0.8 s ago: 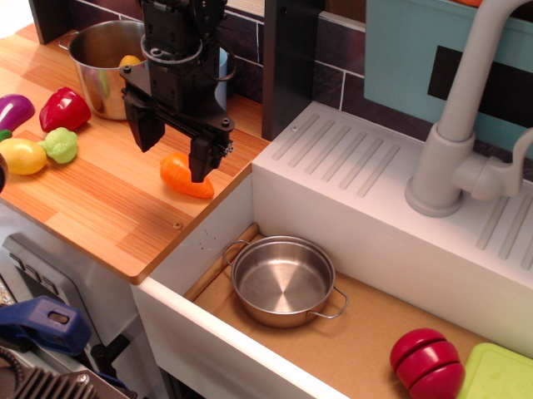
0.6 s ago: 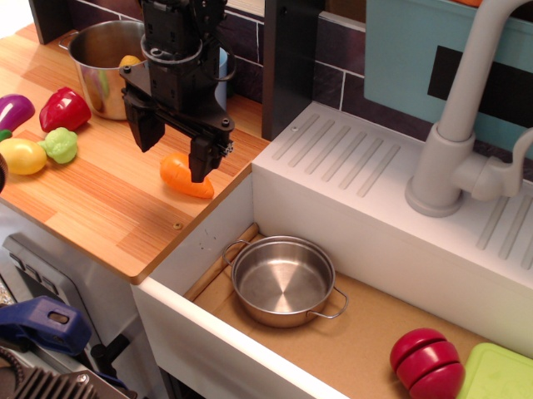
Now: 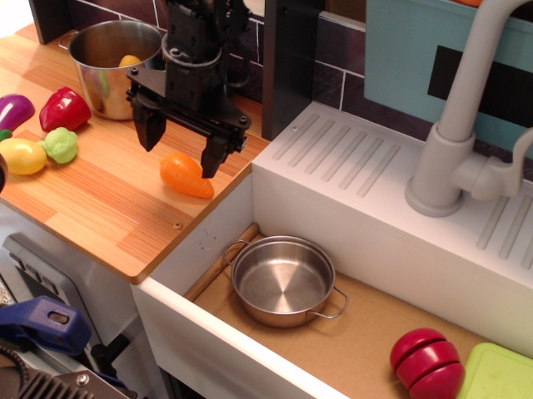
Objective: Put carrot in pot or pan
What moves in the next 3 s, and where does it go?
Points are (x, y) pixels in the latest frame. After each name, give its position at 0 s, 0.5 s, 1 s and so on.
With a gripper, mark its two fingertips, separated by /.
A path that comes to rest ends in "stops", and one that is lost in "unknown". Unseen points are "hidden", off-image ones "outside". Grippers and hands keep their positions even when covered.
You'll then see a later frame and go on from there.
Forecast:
orange toy carrot: (185, 176) (185, 176) (185, 176) (187, 178) (198, 188) (210, 199) (221, 209)
black robot gripper: (150, 150)/(206, 176) (150, 146)/(212, 165) (150, 158)/(212, 173) (154, 170)/(214, 181) (168, 184)/(224, 194) (182, 199)/(234, 206) (197, 213)/(244, 219)

